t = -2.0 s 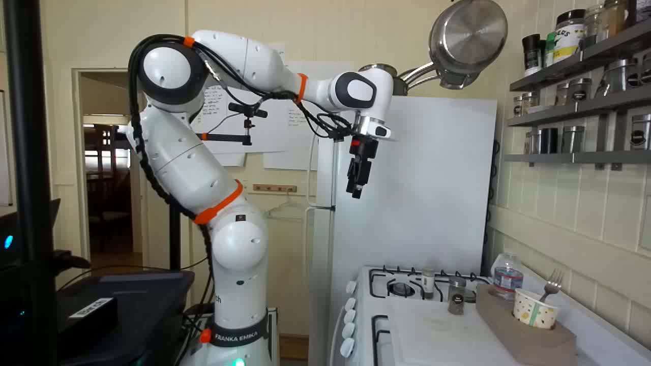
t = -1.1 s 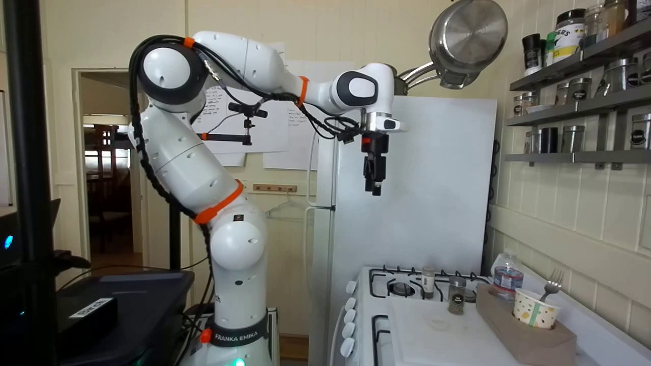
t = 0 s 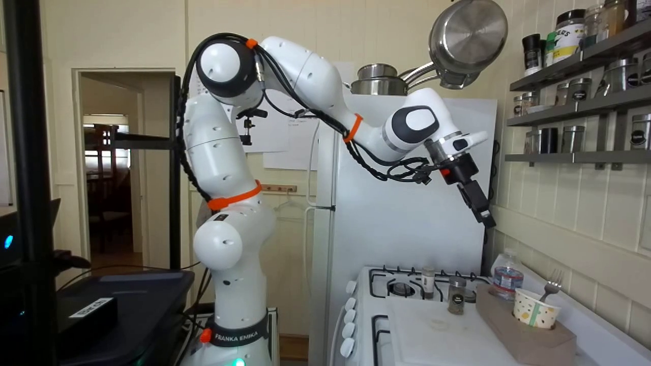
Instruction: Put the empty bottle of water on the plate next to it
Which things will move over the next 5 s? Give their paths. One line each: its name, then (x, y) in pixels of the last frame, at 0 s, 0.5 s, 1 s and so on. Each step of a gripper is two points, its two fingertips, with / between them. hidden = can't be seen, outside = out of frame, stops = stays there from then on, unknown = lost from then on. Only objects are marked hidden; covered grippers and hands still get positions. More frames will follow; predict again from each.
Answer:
clear plastic water bottle: (506, 280) (506, 280) (506, 280) (506, 280) (506, 280) (506, 280) (506, 278) (507, 272) (509, 261) (502, 245) (483, 231)
gripper: (492, 227)/(483, 222) (508, 245)/(495, 237) (513, 249)/(498, 237) (519, 252)/(503, 240) (518, 255)/(503, 245) (519, 258)/(509, 251) (518, 256)/(513, 252) (518, 247)/(512, 244) (518, 232)/(512, 229) (511, 213)/(505, 211) (486, 203)/(480, 201)

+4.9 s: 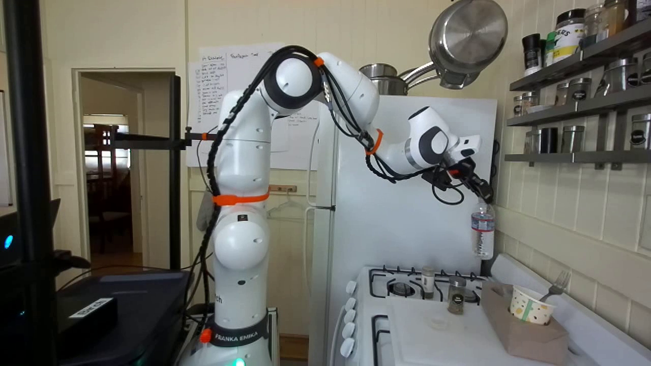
clear plastic water bottle: (483, 230) (480, 239) (476, 249) (473, 257) (472, 259) (474, 259) (472, 258) (467, 257) (462, 257) (462, 261) (463, 263)
gripper: (491, 202)/(485, 199) (476, 216)/(470, 213) (479, 224)/(473, 221) (480, 232)/(474, 229) (479, 234)/(473, 231) (481, 235)/(474, 232) (476, 234)/(470, 232) (469, 236)/(463, 233) (462, 235)/(457, 233) (463, 238)/(458, 235) (463, 243)/(460, 240)

